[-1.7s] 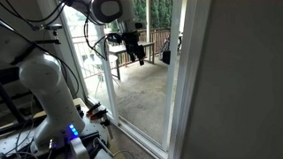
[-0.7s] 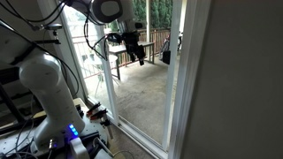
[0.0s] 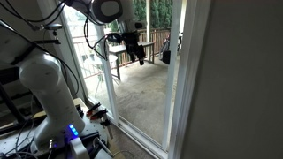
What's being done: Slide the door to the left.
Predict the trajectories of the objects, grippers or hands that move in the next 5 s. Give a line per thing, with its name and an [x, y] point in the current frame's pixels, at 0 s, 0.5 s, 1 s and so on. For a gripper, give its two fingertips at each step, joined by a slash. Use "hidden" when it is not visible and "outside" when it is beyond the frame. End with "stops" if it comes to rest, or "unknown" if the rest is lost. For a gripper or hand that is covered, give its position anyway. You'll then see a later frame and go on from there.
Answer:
gripper: [142, 65]/[134, 62] [152, 58]/[144, 54] [157, 57]/[148, 54] [167, 51]/[157, 48] [172, 55]/[160, 53] [174, 58]/[162, 56] [176, 55]/[164, 54] [180, 49]/[166, 50] [178, 49]/[164, 50] stops

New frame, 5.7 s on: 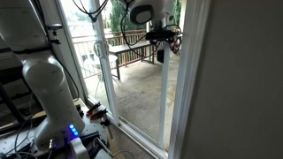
white-framed sliding screen door: [134, 61] [128, 60] [123, 59] [119, 58] [117, 57] [114, 56] [111, 56] [109, 55] [106, 54] [105, 54] [104, 54]
gripper: [170, 48]/[157, 48] [160, 49]/[149, 49] [153, 49]/[141, 50] [147, 49]/[137, 49] [143, 48]/[132, 48] [138, 48]/[128, 48] [135, 48]/[125, 48] [131, 48]/[121, 48] [128, 48]/[118, 48] [126, 48]/[117, 48] [124, 47]/[114, 47]

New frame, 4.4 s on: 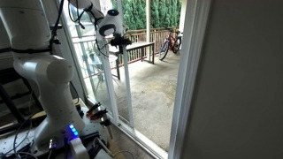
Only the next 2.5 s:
gripper: [127, 48]/[117, 48] [124, 47]/[115, 47] [125, 46]/[116, 46] [133, 46]/[123, 45] [143, 46]/[133, 45] [149, 46]/[139, 45]

